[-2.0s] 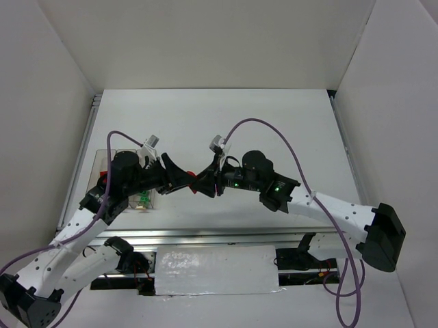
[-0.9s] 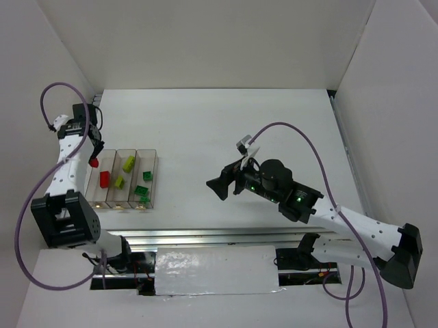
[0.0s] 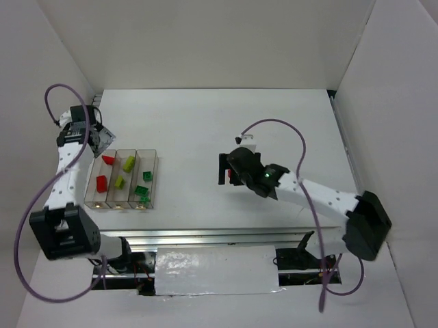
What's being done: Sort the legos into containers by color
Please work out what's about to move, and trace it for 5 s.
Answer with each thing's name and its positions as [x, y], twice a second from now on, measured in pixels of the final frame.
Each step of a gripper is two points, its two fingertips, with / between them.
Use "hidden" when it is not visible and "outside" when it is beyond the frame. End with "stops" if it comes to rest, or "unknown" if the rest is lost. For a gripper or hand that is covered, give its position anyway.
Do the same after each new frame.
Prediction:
red rounded lego: [234, 174] [234, 174] [235, 175] [235, 177] hidden hidden hidden [201, 176] [202, 182] [203, 188] [201, 189]
green square lego: hidden [237, 169] hidden hidden hidden hidden hidden [201, 167] [201, 172] [201, 178] [201, 179]
robot's left gripper: [91, 159]/[109, 142] [127, 162]/[150, 154] [128, 164]/[152, 158] [144, 165]/[166, 160] [189, 182]/[203, 177] [206, 186]/[213, 183] [208, 186]/[213, 185] [202, 174]/[208, 174] [203, 177]/[207, 181] [206, 183]/[207, 188] [206, 183]/[206, 189]
robot's right gripper: [221, 175]/[244, 174] [231, 172]/[253, 173] [227, 172]/[246, 174] [218, 185]/[233, 180] [197, 195]/[207, 181] [196, 196]/[205, 181] [195, 192]/[206, 175] [205, 196]/[217, 176] [221, 182]/[225, 171] [213, 187]/[211, 176] [206, 183]/[206, 178]

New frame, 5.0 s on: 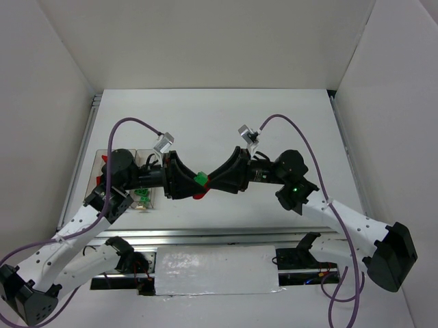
red rounded lego: [201, 189] [201, 190] [202, 192] [203, 194] [206, 194] [214, 191] [217, 186] [218, 186] [219, 183] [218, 193] [216, 190]
green square lego: [201, 179] [201, 180] [200, 183] [200, 185] [192, 178] [164, 166] [143, 170] [149, 174] [150, 174] hidden hidden
robot's left gripper: [206, 183]/[206, 189] [205, 182]/[207, 191] [200, 176]/[204, 192] [202, 178]/[205, 191] [201, 180]/[203, 186] [156, 145]/[165, 145] [135, 169]/[143, 166] [129, 172]/[150, 162] [198, 171]/[204, 186] [215, 191]/[215, 209] [219, 191]/[220, 198]
robot's right gripper: [206, 183]/[206, 178] [206, 184]/[205, 179] [206, 186]/[205, 180] [206, 190]/[205, 183] [207, 190]/[206, 183] [217, 186]/[218, 180] [218, 185]/[221, 179] [220, 183]/[224, 178] [221, 181]/[222, 176] [222, 191]/[222, 183] [216, 192]/[218, 174]

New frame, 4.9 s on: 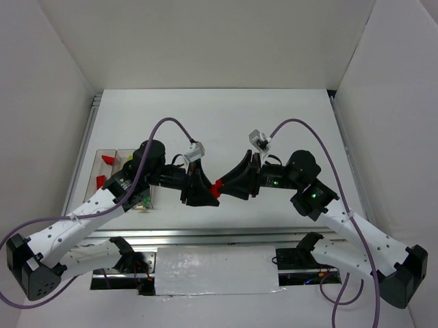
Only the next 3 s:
red rounded lego: [216, 190] hidden [92, 163] [98, 168] [106, 167] stops
robot's left gripper: [219, 195]/[220, 203] [130, 135]/[139, 131] [81, 164]/[89, 159] [92, 175]/[101, 168] [92, 171]/[110, 159] [79, 161]/[107, 151] [61, 201]/[88, 187]
robot's right gripper: [217, 189]/[218, 179] [228, 164]/[245, 158] [225, 169]/[243, 163] [219, 174]/[236, 169] [219, 175]/[236, 170] [282, 152]/[305, 154] [330, 179]/[350, 178]

